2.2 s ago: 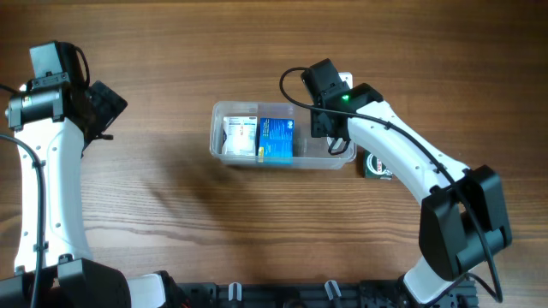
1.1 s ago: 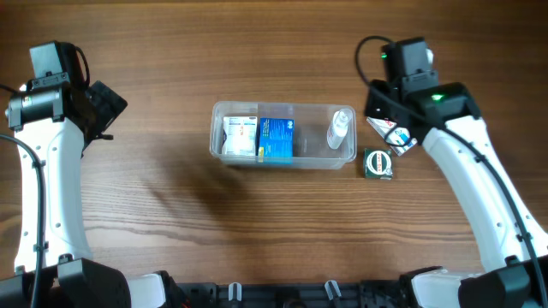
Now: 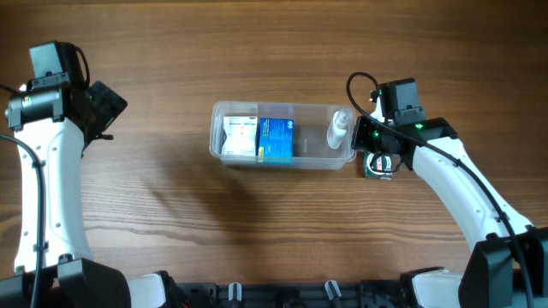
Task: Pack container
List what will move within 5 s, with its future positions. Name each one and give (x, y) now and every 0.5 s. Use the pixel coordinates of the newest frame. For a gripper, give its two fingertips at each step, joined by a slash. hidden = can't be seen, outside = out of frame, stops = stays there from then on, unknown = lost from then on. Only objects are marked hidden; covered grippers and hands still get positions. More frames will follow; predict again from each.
dark green box with round logo: (378, 163) (378, 163) (378, 163) (378, 163) (378, 163) (378, 163) (378, 164) (380, 167) (371, 154) (351, 143) (304, 139)
robot's right gripper: (358, 136)/(359, 136) (352, 130)/(354, 130) (357, 152)/(398, 152) (365, 152)/(407, 156) (361, 159)/(398, 160) (361, 158)/(393, 158) (363, 162)/(389, 163) (368, 164)/(391, 164) (374, 136)/(400, 139) (325, 138)/(350, 138) (286, 136)/(311, 135)

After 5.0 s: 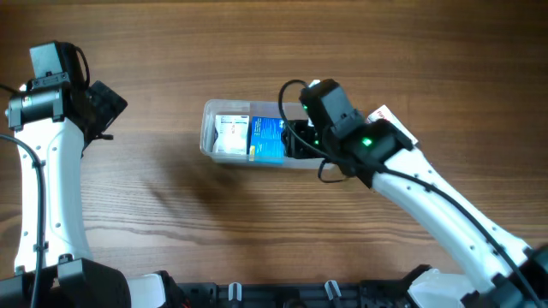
robot's right gripper: (286, 135)/(311, 134) (287, 134)/(311, 134) (288, 139)/(311, 137) (288, 137)/(311, 136) (287, 135)/(310, 134) (292, 135)/(315, 134) (289, 132)/(315, 132) (292, 116)/(293, 116) (386, 84)/(403, 85) (391, 117)/(432, 111) (376, 128)/(412, 118)

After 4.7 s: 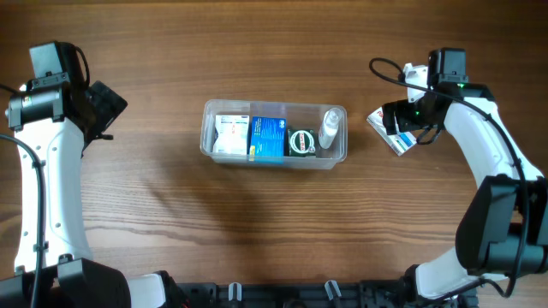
white Panadol box: (392, 130) (393, 130) (394, 129) (395, 129) (395, 129) (405, 106) hidden hidden hidden (283, 137) (283, 137)
robot's right gripper: (386, 122)/(425, 113) (373, 133)/(407, 122) (382, 128)/(406, 122) (382, 124)/(405, 121) (384, 126)/(399, 124) (397, 98)/(411, 96) (338, 78)/(352, 68) (270, 139)/(275, 125) (271, 132)/(277, 120) (269, 144)/(278, 119) (269, 130)/(285, 112)

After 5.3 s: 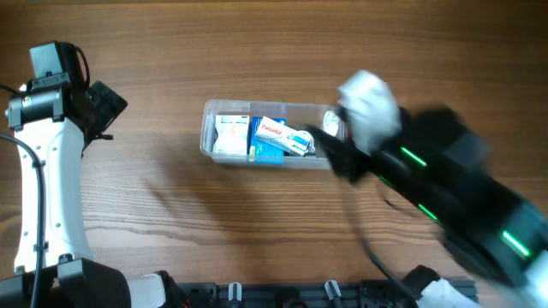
robot's left gripper: (78, 144)/(112, 108) (78, 144)/(112, 108) (78, 144)/(111, 108) (78, 144)/(111, 108) (78, 144)/(112, 108) (78, 144)/(112, 108) (78, 144)/(112, 108) (78, 144)/(112, 108) (74, 138)/(109, 100) (36, 165)/(75, 120) (53, 293)/(93, 253)
robot's right gripper: (322, 131)/(356, 103) (480, 298)/(535, 250) outside/(524, 259) (326, 237)/(351, 188) (309, 222)/(334, 186) (311, 215)/(340, 182) (323, 198)/(356, 171) (400, 156)/(443, 159) stops

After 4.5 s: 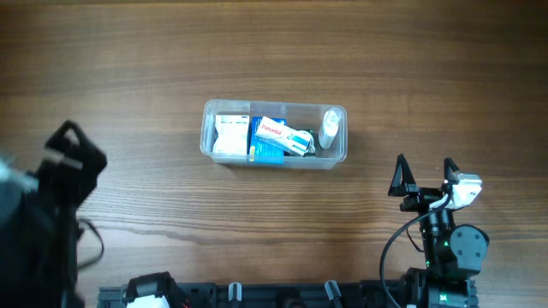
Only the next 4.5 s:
robot's left gripper: (36, 165)/(75, 120) (53, 293)/(93, 253) (66, 298)/(106, 270) (98, 176)/(133, 160) (136, 160)/(177, 156) (139, 163)/(184, 162) stops

